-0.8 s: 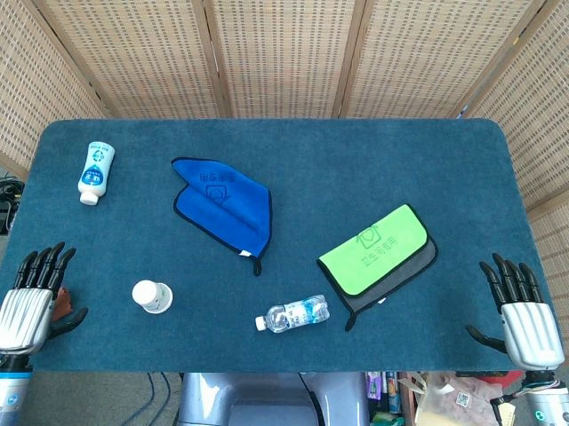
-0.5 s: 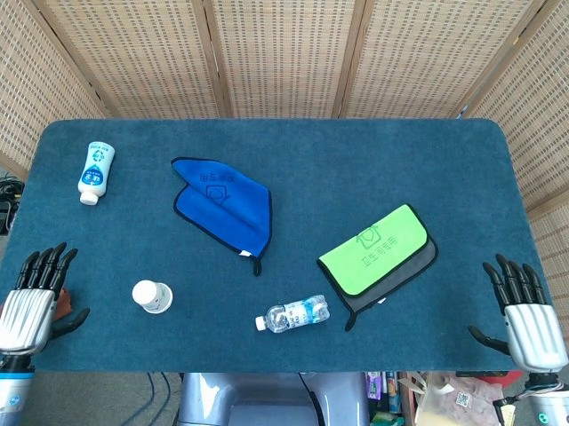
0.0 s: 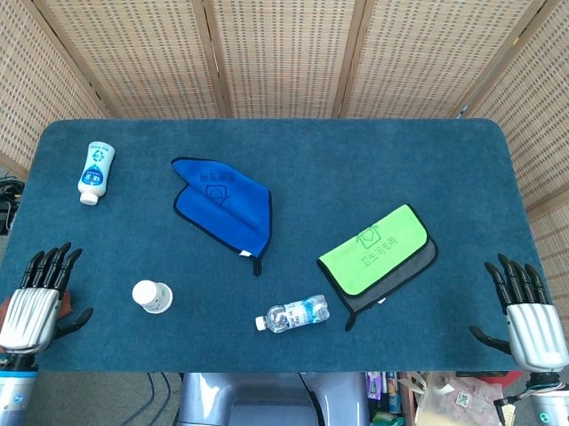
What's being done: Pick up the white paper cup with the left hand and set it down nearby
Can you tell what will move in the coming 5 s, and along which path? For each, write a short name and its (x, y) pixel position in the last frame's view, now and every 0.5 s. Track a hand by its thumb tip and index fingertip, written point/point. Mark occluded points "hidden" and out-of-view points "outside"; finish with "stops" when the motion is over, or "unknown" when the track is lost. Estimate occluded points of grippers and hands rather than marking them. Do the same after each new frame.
white paper cup: (151, 296) (151, 296) (151, 296) (151, 296) (151, 296) (151, 296) (151, 296) (151, 296) (151, 296) (151, 292) (144, 274)
left robot hand: (91, 310)/(80, 251) (98, 305)/(94, 255) (107, 297)/(112, 254) (120, 303)/(127, 260) (131, 307)/(141, 265) (137, 307)/(146, 267) (140, 307)/(149, 269) (142, 307)/(150, 273) (144, 307)/(151, 276) (145, 304)/(150, 276) (135, 289)/(139, 258)

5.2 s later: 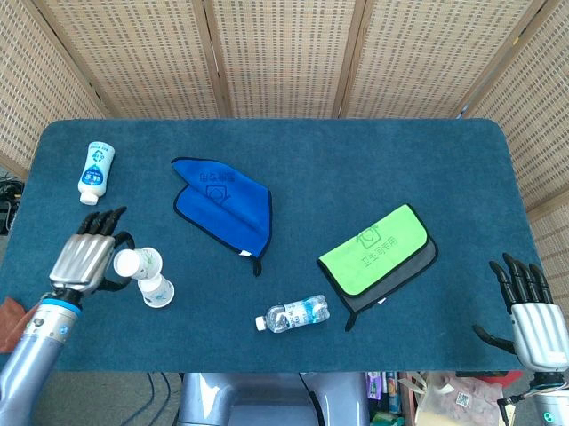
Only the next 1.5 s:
white paper cup: (139, 264) (103, 250) (105, 268) (114, 277)
left robot hand: (129, 280)/(132, 248) (94, 263)/(94, 232) (97, 278)/(98, 250) (107, 286)/(109, 259)

